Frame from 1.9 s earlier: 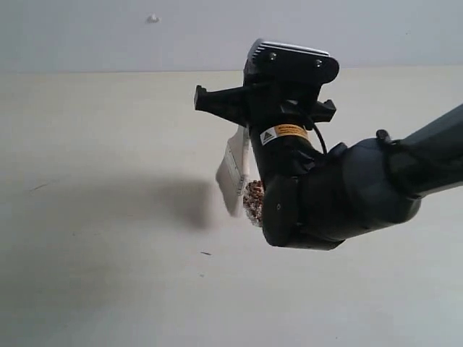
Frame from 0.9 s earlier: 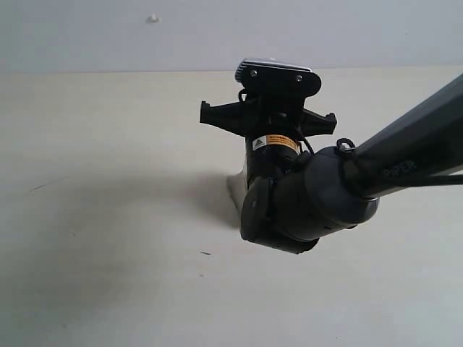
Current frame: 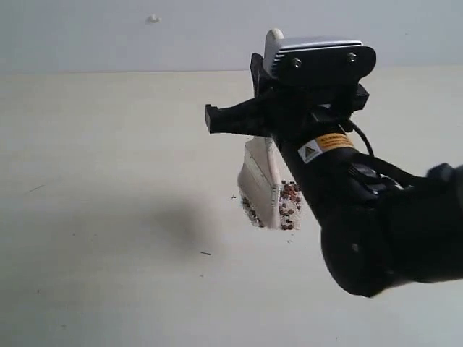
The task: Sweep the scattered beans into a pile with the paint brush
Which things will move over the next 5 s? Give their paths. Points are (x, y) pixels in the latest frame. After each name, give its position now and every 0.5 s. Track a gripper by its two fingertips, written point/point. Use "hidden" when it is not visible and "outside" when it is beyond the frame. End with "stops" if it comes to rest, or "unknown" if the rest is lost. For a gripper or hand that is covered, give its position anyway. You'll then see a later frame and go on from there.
wide paint brush with pale wooden handle: (264, 150) (316, 169) (394, 225) (401, 187) (408, 149) (397, 135) (362, 147) (337, 145) (321, 145) (323, 142) (357, 129)
robot's right gripper: (252, 62)/(260, 61) (277, 85)/(286, 80) (361, 134)/(370, 130) (395, 118)/(405, 114) (424, 78)/(434, 76) (384, 54)/(393, 51) (346, 68)/(354, 66) (338, 74)/(345, 74) (305, 73)/(311, 73) (307, 73)/(314, 72) (309, 45)/(316, 44)

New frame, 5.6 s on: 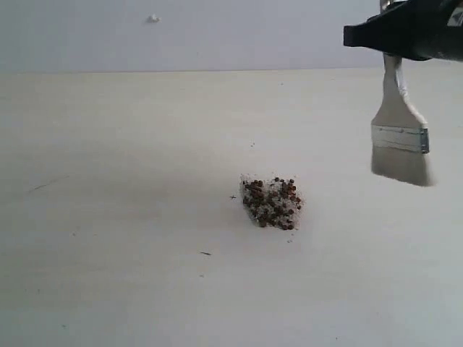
wide paint brush with pale wooden handle: (399, 113) (402, 145) (367, 181) (375, 192) (379, 203) (374, 209) stops
robot's right gripper: (367, 27)/(375, 26) (327, 78)/(332, 78) (319, 116)/(323, 118) (329, 135)/(333, 137) (337, 134)/(357, 141) (429, 82)/(429, 82) outside outside outside outside outside

